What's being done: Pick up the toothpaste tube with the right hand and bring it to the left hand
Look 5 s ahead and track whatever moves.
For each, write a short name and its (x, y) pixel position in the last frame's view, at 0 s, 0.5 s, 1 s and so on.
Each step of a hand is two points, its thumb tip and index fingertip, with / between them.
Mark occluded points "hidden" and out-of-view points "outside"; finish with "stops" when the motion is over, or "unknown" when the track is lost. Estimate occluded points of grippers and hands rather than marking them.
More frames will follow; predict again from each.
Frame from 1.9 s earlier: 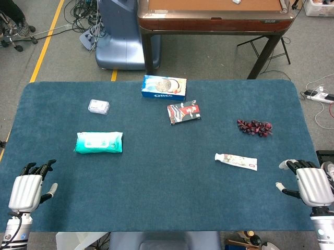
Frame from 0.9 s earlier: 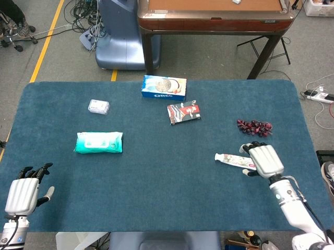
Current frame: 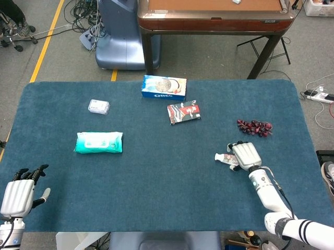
white toothpaste tube: (236, 161) (236, 161) (235, 161) (228, 161) (209, 156) (186, 158) (167, 159) (160, 161) (157, 162) stops
left robot hand: (49, 189)/(48, 166) (49, 189)/(49, 165) (50, 188)/(50, 165) (55, 185)/(55, 162) (68, 176)/(73, 153) (88, 173)/(99, 151) (106, 179)/(125, 159) (116, 182)/(136, 164) (118, 184)/(140, 166) stops
right robot hand: (231, 167)/(229, 151) (229, 166)/(226, 152) (228, 164)/(226, 153) (220, 164)/(218, 154) (204, 159)/(198, 150) (182, 162)/(174, 153) (165, 165)/(155, 157) (159, 166)/(148, 159) (156, 167)/(145, 160) stops

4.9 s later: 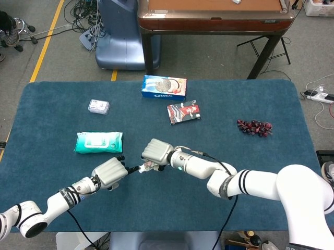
white toothpaste tube: (156, 163) (155, 163) (155, 165) (154, 166) (153, 166) (152, 165) (151, 165) (151, 164) (152, 161) (162, 159) (168, 163)
left robot hand: (118, 184)/(140, 168) (118, 186)/(140, 169) (118, 186)/(139, 170) (118, 187)/(139, 172) (118, 188)/(139, 172) (117, 189)/(138, 174) (116, 190)/(136, 174) (117, 190)/(137, 175) (117, 190)/(138, 174) (112, 186)/(132, 168) (106, 182)/(126, 163)
right robot hand: (154, 168)/(144, 160) (153, 168)/(144, 160) (153, 170)/(143, 162) (150, 172)/(142, 163) (149, 172)/(141, 164) (148, 172)/(141, 163) (148, 171)/(141, 163) (148, 170)/(141, 161) (148, 167)/(141, 159) (158, 164)/(151, 156) (169, 166)/(157, 153)

